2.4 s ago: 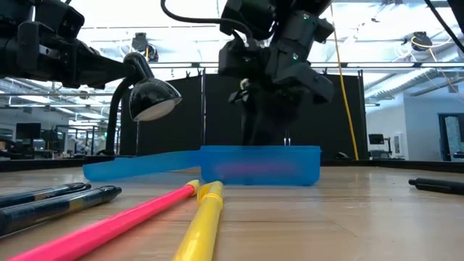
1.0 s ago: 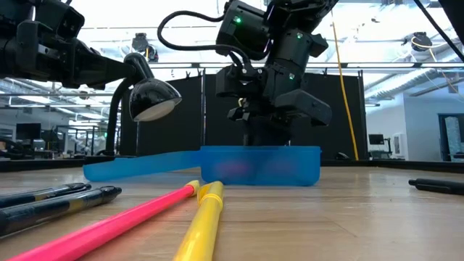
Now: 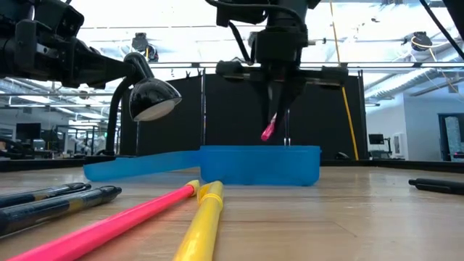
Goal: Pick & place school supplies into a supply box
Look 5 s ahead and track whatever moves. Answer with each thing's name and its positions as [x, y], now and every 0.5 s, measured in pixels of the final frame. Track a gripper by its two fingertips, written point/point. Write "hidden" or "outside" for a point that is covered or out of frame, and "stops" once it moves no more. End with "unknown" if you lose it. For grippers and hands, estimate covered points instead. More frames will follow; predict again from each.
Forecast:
pink pen: [270, 128] [270, 148] [270, 170] [269, 171] [274, 171] stops
robot's left gripper: [135, 67]/[133, 67] [135, 69]/[133, 68] [135, 70]/[133, 69] [135, 70]/[133, 69] [135, 69]/[133, 68] [136, 68]/[134, 67] outside outside [54, 31]/[62, 27] outside/[35, 110] outside
robot's right gripper: [273, 130]/[270, 129] [269, 155]/[265, 155] [271, 176]/[267, 175] [275, 169]/[263, 166] [246, 70]/[240, 67] [305, 20]/[304, 20] [336, 66]/[336, 67] [344, 73]/[343, 73] [351, 77]/[350, 77] stops

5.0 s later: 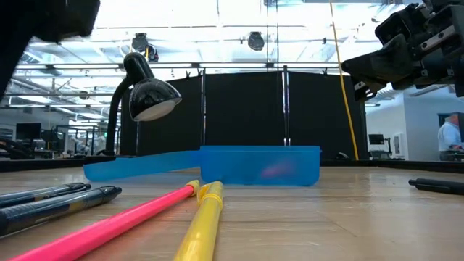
pink pen: [278, 170] [278, 170] [278, 170] [278, 170] [278, 170] [278, 170] [278, 170] [278, 170] [286, 172] [295, 173] [299, 174]
black gel pen: [41, 195] [29, 194] [27, 185] [41, 162] [91, 110] [196, 15] [251, 44] [246, 125] hidden hidden hidden
robot's left gripper: outside outside outside outside [76, 108]/[80, 105] [200, 21]/[202, 18] [252, 48]/[254, 46] [249, 131]/[251, 130] [238, 169]/[240, 168] [241, 159]/[253, 154] [240, 47]/[251, 31]
robot's right gripper: [350, 74]/[350, 74] [350, 74]/[350, 74] [351, 77]/[350, 77] [351, 77]/[350, 77] [351, 77]/[350, 78] [351, 78]/[350, 78] [352, 83]/[351, 83] stops

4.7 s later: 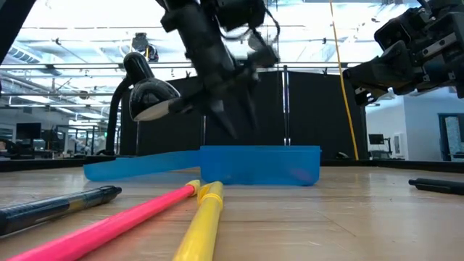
robot's left gripper: [240, 143]/[259, 133] outside outside outside [99, 57]/[97, 57] [101, 62]/[101, 62] [103, 60]/[100, 60] [104, 49]/[101, 49] stops
robot's right gripper: [352, 83]/[352, 83] [352, 82]/[351, 83] [349, 68]/[349, 69] [348, 47]/[347, 48] [309, 34]/[309, 34] outside [442, 30]/[442, 30] outside outside outside outside

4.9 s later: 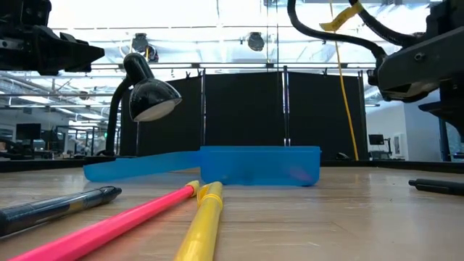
matte black pen: [440, 186] [434, 179] [412, 120] [335, 12] [277, 37] [257, 81] [262, 138] hidden hidden hidden hidden
robot's right gripper: outside outside outside outside [245, 14]/[247, 16] [268, 87]/[270, 88] [259, 137]/[261, 138] [256, 156]/[258, 157] [251, 154]/[262, 160] [238, 102]/[249, 112] outside

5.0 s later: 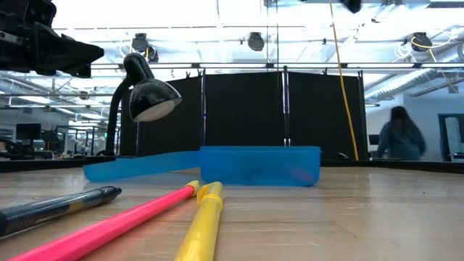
robot's left gripper: [103, 50]/[100, 49] [103, 50]/[100, 48] [111, 64]/[109, 63] [117, 72]/[116, 70] outside outside outside [103, 70]/[110, 69] [35, 63]/[60, 46] outside/[38, 210] outside
robot's right gripper: outside [319, 17]/[319, 17] [343, 40]/[343, 40] [374, 39]/[374, 39] [377, 61]/[377, 61] [384, 54]/[384, 54] [383, 45]/[383, 45] [383, 41]/[383, 41] stops

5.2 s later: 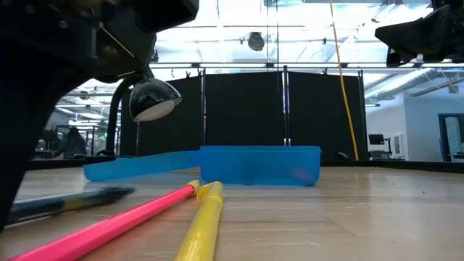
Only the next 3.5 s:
black gel pen: [59, 204] [62, 194] [189, 17] [253, 47] [253, 105] [245, 142] [241, 148] hidden
robot's left gripper: outside [6, 224]/[11, 225] [188, 26]/[192, 23] [273, 39]/[277, 36] [250, 129]/[253, 128] [246, 147]/[250, 145] [242, 156]/[245, 155] [239, 170]/[243, 169]
robot's right gripper: [383, 39]/[383, 39] [383, 38]/[383, 38] [383, 37]/[383, 37] [383, 43]/[383, 43] [384, 48]/[384, 48] stops

